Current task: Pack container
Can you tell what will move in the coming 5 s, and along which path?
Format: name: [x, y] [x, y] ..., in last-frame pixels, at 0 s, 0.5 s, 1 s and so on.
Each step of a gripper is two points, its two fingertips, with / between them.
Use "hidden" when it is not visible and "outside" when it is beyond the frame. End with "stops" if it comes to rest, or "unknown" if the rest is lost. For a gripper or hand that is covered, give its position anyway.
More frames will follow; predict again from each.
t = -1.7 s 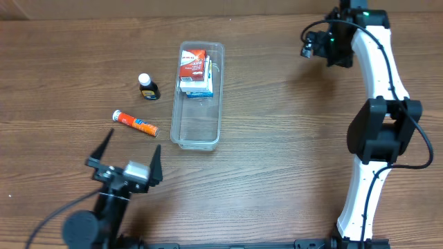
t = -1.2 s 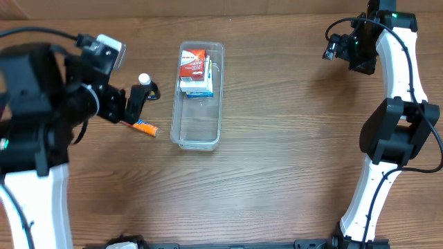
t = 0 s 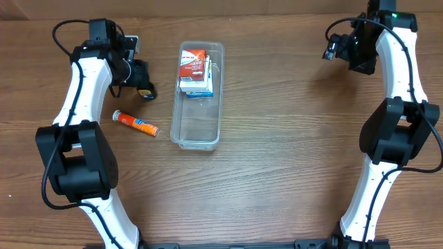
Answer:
small dark bottle with white cap: [146, 87] [165, 78] [180, 72] [184, 82] [188, 92] [192, 100] stops
orange tube with white cap: [136, 123] [136, 123] [136, 123] [136, 123] [136, 123] [136, 123] [136, 123] [133, 128] [127, 134] [126, 115] [176, 93]
robot's left gripper: [131, 76]/[147, 77] [134, 75]/[142, 74] [180, 61]/[189, 64] [189, 87]/[197, 88] [187, 86]/[201, 88] [112, 96]/[136, 82] [137, 131]/[154, 111] [143, 140]/[153, 127] [119, 139]/[130, 131] [122, 127]/[128, 123] [183, 69]/[191, 68]

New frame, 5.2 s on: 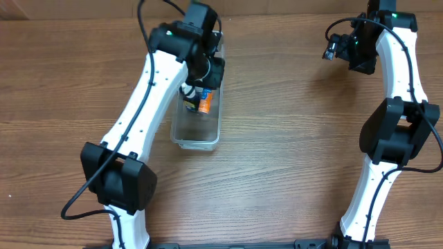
orange tube with white cap: [208, 91] [212, 96] [214, 101] stops
robot's left gripper: [208, 78]/[217, 79] [212, 79]/[222, 79] [210, 79]/[225, 78] [203, 52]/[235, 53] [188, 47]/[229, 49] [156, 38]/[204, 44] [121, 60]/[162, 59] [132, 129]/[168, 134] [118, 145]/[155, 146] stops
robot's right gripper: [323, 58]/[352, 68] [323, 58]/[352, 68] [323, 58]/[352, 68] [323, 58]/[352, 68] [323, 58]/[352, 68] [323, 58]/[352, 68] [323, 58]/[352, 68] [323, 58]/[352, 68] [323, 58]/[352, 68] [323, 58]/[352, 68] [307, 25]/[343, 29]

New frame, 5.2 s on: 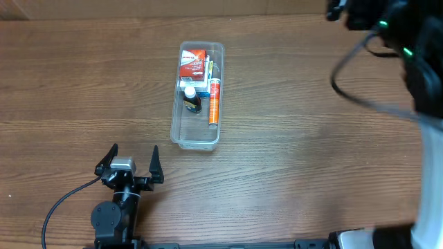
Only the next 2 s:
robot's right gripper: outside [321, 94]/[365, 83] [302, 144]/[337, 132] [308, 143]/[343, 137] [308, 143]/[343, 137]

